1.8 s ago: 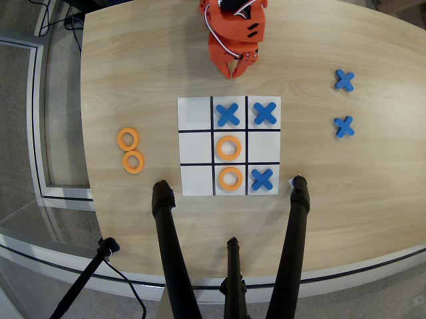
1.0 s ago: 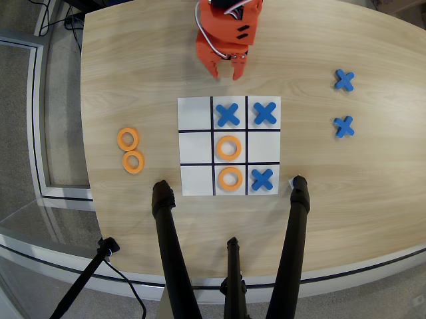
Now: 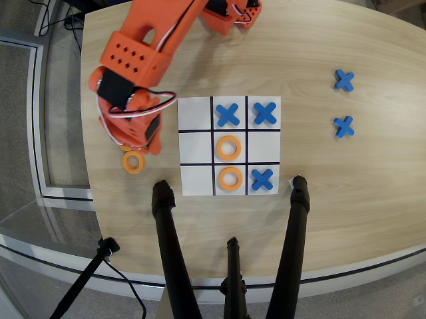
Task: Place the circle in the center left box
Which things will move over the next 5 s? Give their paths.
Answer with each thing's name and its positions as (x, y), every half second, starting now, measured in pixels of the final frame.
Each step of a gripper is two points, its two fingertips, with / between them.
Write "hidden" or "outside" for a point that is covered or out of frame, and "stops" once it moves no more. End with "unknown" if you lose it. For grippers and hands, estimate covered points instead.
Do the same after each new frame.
orange ring: (128, 139) hidden hidden hidden hidden hidden hidden hidden hidden hidden (267, 121)
gripper: (137, 141)/(152, 149) (133, 136)/(153, 144) (124, 140)/(143, 149) (124, 140)/(143, 149) (135, 136)/(154, 144) (134, 137)/(151, 144) (137, 131)/(143, 134) (140, 125)/(141, 126) (157, 121)/(159, 122) (237, 114)/(239, 115) (284, 120)/(286, 120)

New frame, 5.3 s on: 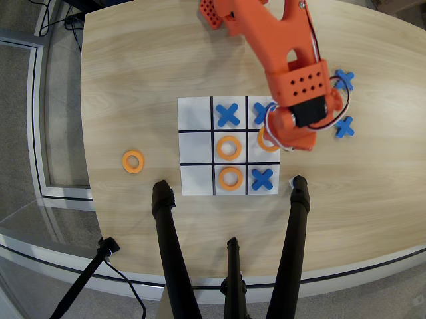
orange ring: (270, 138) (265, 144) stops
gripper: (279, 138)/(281, 138) (273, 144)/(275, 145) (273, 146)/(275, 147) (271, 143)/(277, 145) (268, 135)/(280, 137) (243, 80)/(253, 80) (221, 73)/(221, 73) (172, 32)/(172, 32) (172, 12)/(172, 12) stops

